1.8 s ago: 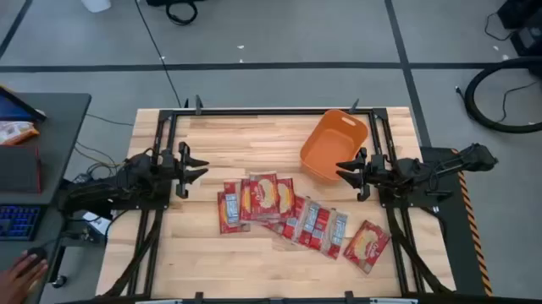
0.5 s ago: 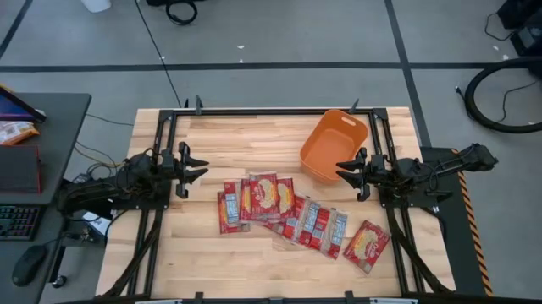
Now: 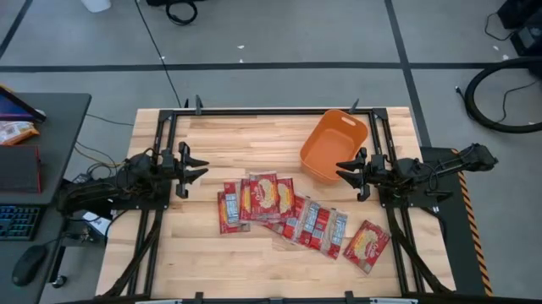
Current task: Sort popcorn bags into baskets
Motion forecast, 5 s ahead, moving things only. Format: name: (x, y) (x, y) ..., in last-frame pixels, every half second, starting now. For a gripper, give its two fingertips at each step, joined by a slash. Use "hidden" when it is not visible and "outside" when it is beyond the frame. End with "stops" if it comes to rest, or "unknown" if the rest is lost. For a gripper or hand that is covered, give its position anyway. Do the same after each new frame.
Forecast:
red popcorn bag: (238, 202) (238, 202) (238, 202) (238, 202) (238, 202) (238, 202) (238, 202) (237, 206) (252, 195) (293, 172) (311, 157)
red popcorn bag: (234, 212) (234, 212) (234, 212) (234, 212) (234, 212) (234, 212) (234, 212) (233, 216) (226, 223) stops
robot's left gripper: (209, 163)/(209, 169) (209, 163)/(209, 169) (204, 159)/(203, 164) (216, 162)/(215, 167) (228, 196)/(227, 202) (227, 194)/(224, 205) (232, 196)/(227, 202) (228, 198)/(228, 199) (233, 189)/(233, 189) (286, 165)/(286, 166) (304, 148)/(304, 148)

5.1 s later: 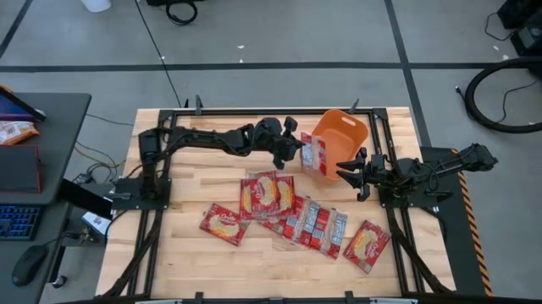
red popcorn bag: (313, 155) (317, 151) (330, 149) (324, 157) (330, 158) stops
robot's left gripper: (306, 144)/(306, 145) (312, 142)/(312, 143) (326, 136)/(326, 137) (324, 139)/(322, 142) (313, 144)/(311, 148) (274, 184)/(272, 187) (236, 206)/(235, 210) (217, 231)/(217, 234) (218, 232)/(218, 244) (219, 229)/(217, 236) (217, 231)/(217, 231)

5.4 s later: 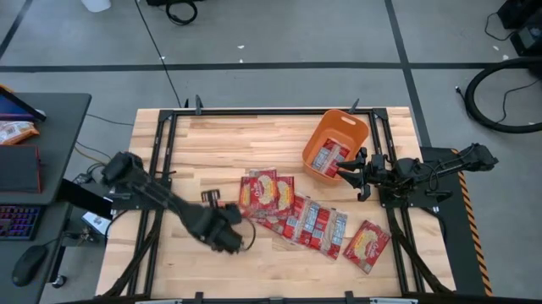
red popcorn bag: (231, 216) (276, 193) (299, 174) (320, 157) (323, 146) (316, 147) stops
robot's left gripper: (223, 215)/(223, 215) (269, 191)/(269, 191) (294, 167)/(294, 167) (313, 151)/(312, 151) (317, 139)/(317, 139) (317, 136)/(315, 139) (307, 161)/(305, 165) (271, 195)/(270, 201) (267, 205)/(266, 216) (262, 205)/(262, 211) (263, 203)/(263, 203)

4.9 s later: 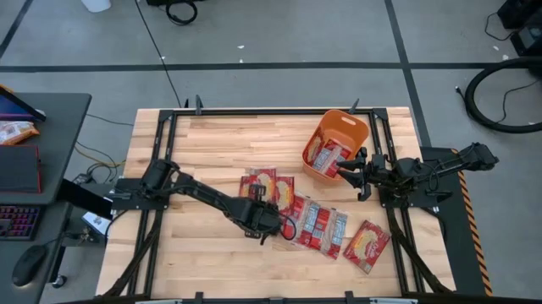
red popcorn bag: (263, 189) (272, 184) hidden (324, 121) (329, 133) (335, 135) (332, 147) (330, 156) stops
robot's left gripper: (262, 206)/(262, 207) (274, 180)/(274, 180) (288, 141)/(288, 141) (311, 106)/(311, 106) (329, 115)/(329, 115) (333, 117)/(333, 118) (321, 143)/(319, 152) (303, 169)/(302, 176) (284, 204)/(283, 211) (277, 210)/(274, 223) (271, 210)/(270, 213)

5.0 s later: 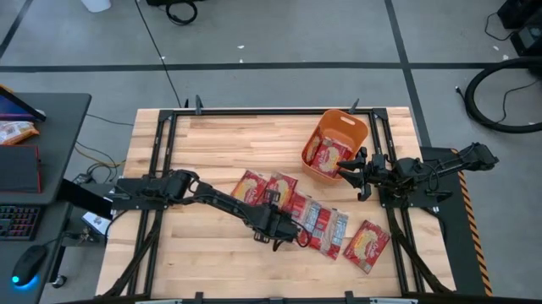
red popcorn bag: (278, 193) (279, 196) (297, 177) (314, 153) (325, 133) (332, 126) (334, 130) (335, 131) (335, 142) (334, 149) (335, 149)
robot's left gripper: (271, 210)/(270, 213) (277, 201)/(277, 201) (293, 168)/(293, 168) (319, 135)/(319, 135) (323, 119)/(323, 120) (329, 102)/(329, 102) (329, 108)/(329, 109) (329, 126)/(329, 126) (325, 135)/(325, 138) (322, 148)/(321, 156) (283, 183)/(283, 189)

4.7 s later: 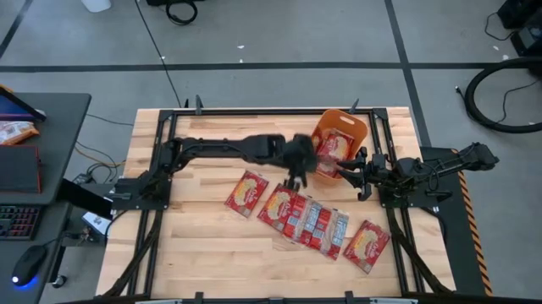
red popcorn bag: (246, 193) (246, 193) (247, 193) (248, 193) (258, 179) (291, 147) (318, 130) (327, 134) (332, 143) (334, 147) (334, 148)
robot's left gripper: (311, 162)/(310, 168) (271, 188)/(273, 193) (252, 193)/(259, 205) (249, 198)/(253, 204) (256, 190)/(256, 191) (287, 149)/(287, 150) (308, 133)/(307, 134) (312, 134)/(311, 134) (317, 136)/(313, 136) (324, 147)/(318, 151) (307, 196)/(303, 202)

